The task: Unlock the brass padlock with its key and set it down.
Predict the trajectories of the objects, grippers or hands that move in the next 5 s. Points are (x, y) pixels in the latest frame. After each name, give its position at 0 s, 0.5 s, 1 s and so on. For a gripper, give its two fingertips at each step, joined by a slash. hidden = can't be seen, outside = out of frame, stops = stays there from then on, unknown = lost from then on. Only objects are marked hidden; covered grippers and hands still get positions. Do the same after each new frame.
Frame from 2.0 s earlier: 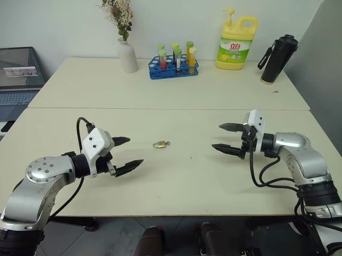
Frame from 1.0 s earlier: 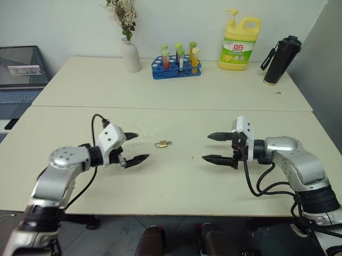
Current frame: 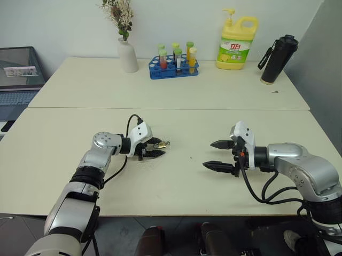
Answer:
brass padlock: (160, 145) (175, 149) (191, 150) (197, 146) (195, 145) (194, 145) stops
small silver key: (168, 143) (183, 149) (201, 150) (207, 146) (206, 145) (205, 145) (204, 145) (204, 143) (204, 143) (204, 143) hidden
left gripper: (162, 141)/(166, 153) (178, 146)/(179, 155) (195, 146)/(195, 154) (202, 141)/(199, 149) (200, 140)/(198, 148) (200, 139)/(197, 148) stops
right gripper: (210, 145)/(202, 164) (225, 140)/(215, 160) (233, 139)/(224, 158) (214, 140)/(208, 158) (208, 140)/(204, 154) (204, 144)/(203, 147) (203, 144)/(203, 146) (202, 142)/(202, 145) (205, 138)/(202, 145) (200, 138)/(197, 148) (194, 141)/(192, 143)

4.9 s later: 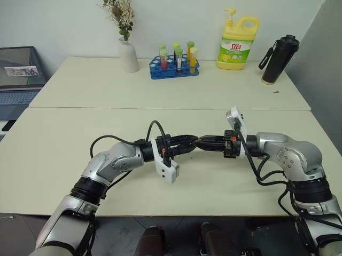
brass padlock: (193, 142) (193, 142) (194, 138) (196, 138) (193, 138) (193, 138) (194, 138) (194, 139) (194, 143) (196, 149) (198, 156)
left gripper: (198, 138)/(196, 147) (198, 138)/(196, 147) (193, 141)/(193, 163) (175, 124)/(174, 125) (188, 133)/(187, 135) (190, 136)/(189, 139) (192, 134)/(191, 136) (195, 131)/(193, 133) (191, 134)/(190, 142) (183, 141)/(183, 160) (175, 148)/(176, 178)
right gripper: (194, 141)/(192, 143) (194, 141)/(191, 143) (198, 137)/(196, 141) (200, 137)/(197, 140) (198, 137)/(195, 141) (198, 137)/(196, 141) (198, 137)/(196, 142) (198, 138)/(196, 142) (199, 142)/(196, 147) (200, 149)/(198, 153) (202, 155)/(200, 159)

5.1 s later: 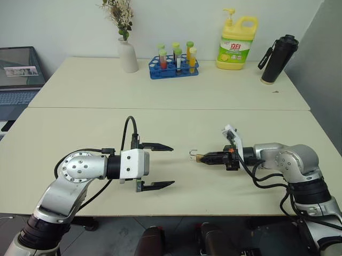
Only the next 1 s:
brass padlock: (198, 157) (202, 162) (204, 162)
right gripper: (202, 157)/(200, 160) (205, 162)/(201, 165) (224, 153)/(217, 169)

